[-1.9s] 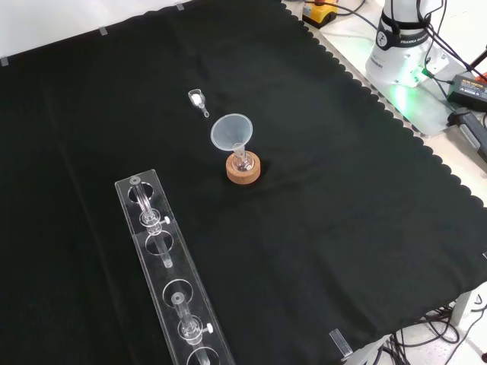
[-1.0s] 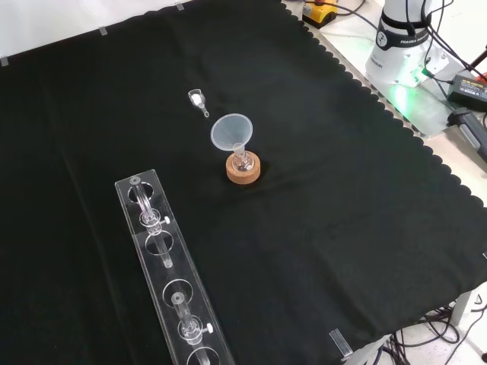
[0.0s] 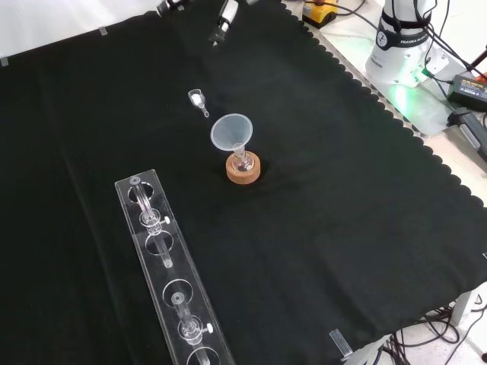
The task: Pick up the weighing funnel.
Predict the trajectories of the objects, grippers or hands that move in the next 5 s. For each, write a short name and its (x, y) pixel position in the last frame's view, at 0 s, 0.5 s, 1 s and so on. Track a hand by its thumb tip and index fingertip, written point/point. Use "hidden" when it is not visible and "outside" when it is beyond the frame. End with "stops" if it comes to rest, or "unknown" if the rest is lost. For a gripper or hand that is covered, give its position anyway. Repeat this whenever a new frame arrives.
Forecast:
white and black robot hand: (212, 44)/(161, 15) (207, 33)/(158, 10) (201, 21)/(155, 4) (209, 45)/(164, 38) (216, 61)/(171, 62) (212, 78)/(169, 82) (215, 89)/(172, 92) (216, 93)/(174, 94) (215, 96)/(174, 96) (216, 100)/(178, 100) (215, 101)/(180, 102)

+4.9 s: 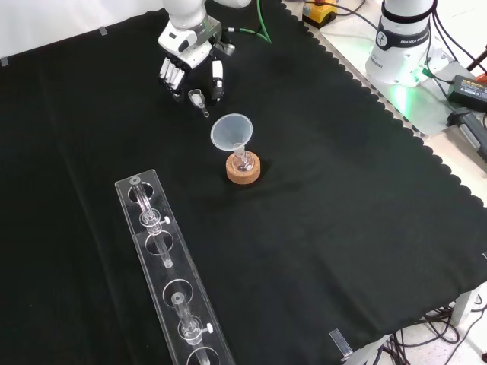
small clear glass weighing funnel: (198, 100) (197, 101) (197, 101) (196, 101) (195, 106) (195, 109) (195, 100) (193, 80) (189, 52) (175, 18) (180, 8)
white and black robot hand: (216, 101)/(180, 102) (213, 103)/(181, 102) (209, 105)/(182, 102) (205, 106)/(183, 102) (203, 112)/(186, 108) (202, 114)/(187, 111) (203, 106)/(187, 101) (202, 87)/(183, 79) (198, 61)/(178, 50) (184, 26)/(165, 17) (190, 15)/(171, 6)

